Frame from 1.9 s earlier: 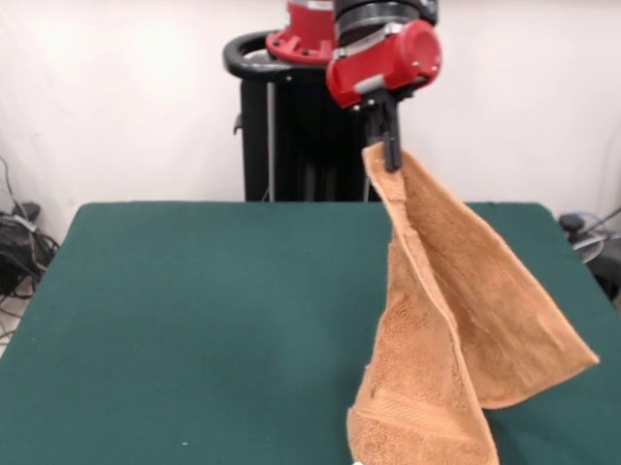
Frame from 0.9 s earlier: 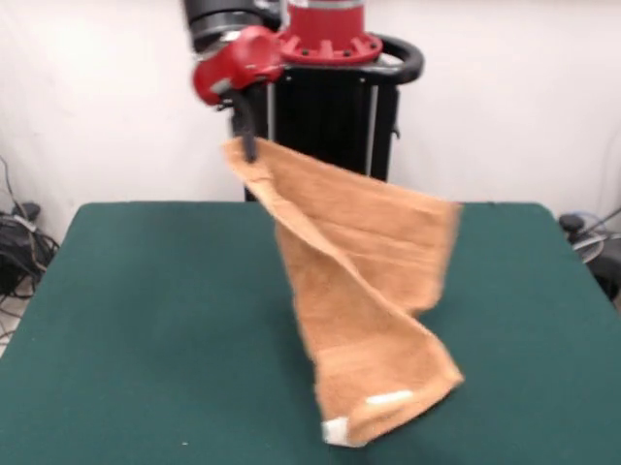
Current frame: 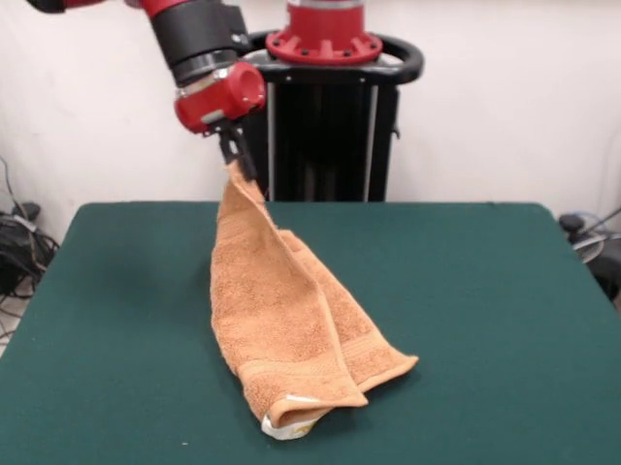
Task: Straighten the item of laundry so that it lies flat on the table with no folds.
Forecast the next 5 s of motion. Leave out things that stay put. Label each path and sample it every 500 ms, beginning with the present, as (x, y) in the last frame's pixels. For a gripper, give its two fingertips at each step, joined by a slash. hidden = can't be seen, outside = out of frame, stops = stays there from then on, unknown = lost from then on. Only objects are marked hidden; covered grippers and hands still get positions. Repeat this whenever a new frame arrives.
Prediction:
orange towel: (291, 316) (295, 317) (295, 316) (321, 292) (346, 271) (361, 260) (357, 266) (346, 274) (335, 289) (330, 303) (329, 309)
gripper: (252, 176)/(252, 176) (288, 180)/(288, 180) (297, 179)/(297, 179) (312, 162)/(312, 162) (355, 128)/(355, 128) (370, 120)/(370, 120) (369, 130)/(369, 130) (373, 139)/(373, 139) (346, 179)/(346, 179) (324, 201)/(324, 201) (316, 206)/(316, 206)

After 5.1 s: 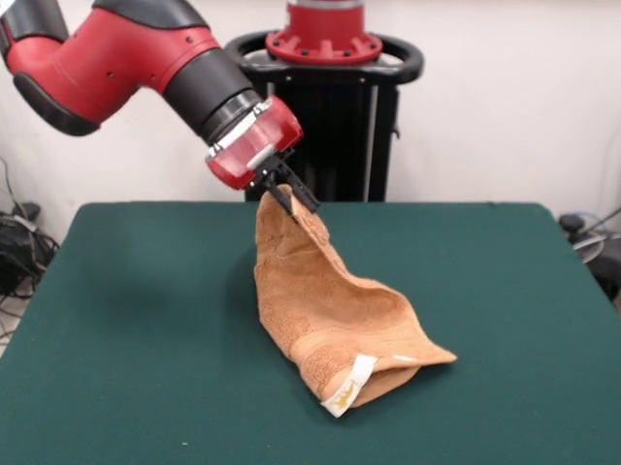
orange towel: (329, 310) (328, 313) (318, 316) (295, 335) (272, 362) (267, 369) (268, 369) (260, 366) (254, 364) (251, 364) (240, 366)
gripper: (317, 204)/(317, 204) (310, 200)/(310, 200) (273, 203)/(273, 203) (218, 213)/(218, 213) (164, 247)/(164, 247) (152, 262)/(152, 262) (151, 264)/(151, 264) (141, 307)/(141, 307) (147, 320)/(147, 320) (146, 330)/(146, 330) (124, 350)/(124, 350)

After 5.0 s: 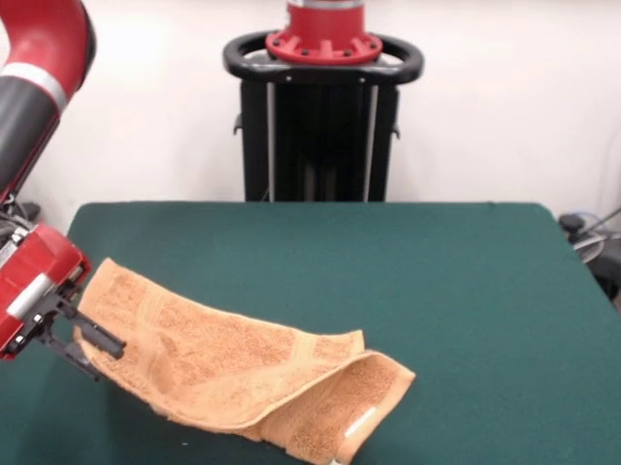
orange towel: (240, 366) (202, 387) (197, 398) stops
gripper: (123, 351)/(123, 351) (117, 372)/(92, 401) (121, 363)/(83, 408) (98, 337)/(50, 373) (177, 355)/(117, 359) (375, 343)/(330, 342) (367, 308)/(334, 318) (320, 282)/(284, 288) (331, 246)/(293, 247) (315, 232)/(276, 231) (322, 227)/(284, 226)

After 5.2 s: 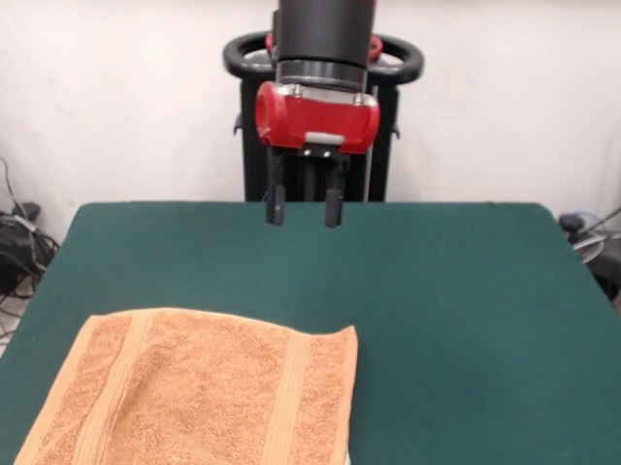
gripper: (333, 221)/(295, 221) (286, 223)/(247, 221) (276, 248)/(240, 246) (364, 232)/(331, 235) (361, 228)/(328, 230) (352, 219)/(319, 220) (366, 173)/(334, 174) (375, 156)/(341, 156) (360, 177)/(324, 178) (343, 205)/(304, 208) (337, 223)/(294, 225)

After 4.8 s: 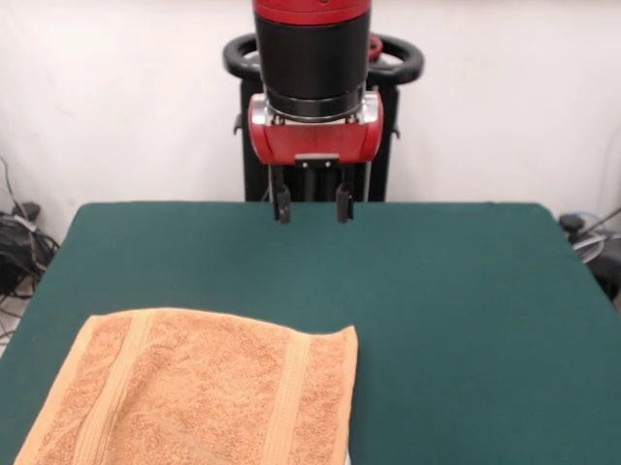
gripper: (341, 216)/(299, 219) (329, 234)/(283, 235) (336, 248)/(288, 249) (347, 281)/(294, 284) (305, 323)/(250, 321) (284, 316)/(228, 312) (283, 309)/(225, 304) (287, 307)/(230, 303) (276, 303)/(218, 296) (265, 294)/(206, 284) (297, 288)/(239, 279)

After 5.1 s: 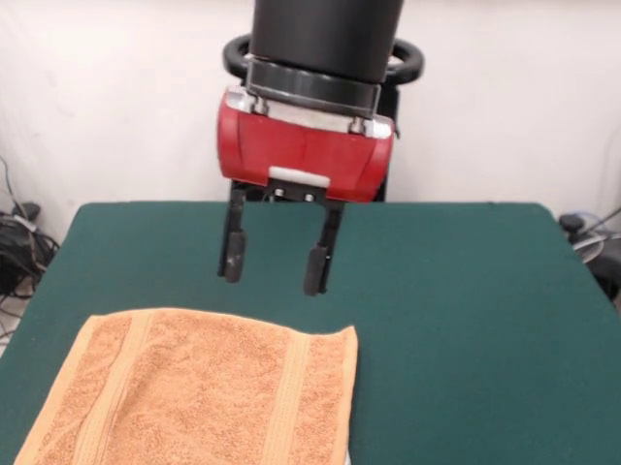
gripper: (303, 289)/(246, 280) (366, 254)/(319, 253) (384, 231)/(339, 232) (377, 234)/(332, 235) (351, 289)/(307, 288) (325, 349)/(282, 346) (313, 352)/(273, 348) (292, 355)/(254, 349) (277, 357)/(239, 349) (280, 356)/(242, 348) (300, 372)/(265, 366)

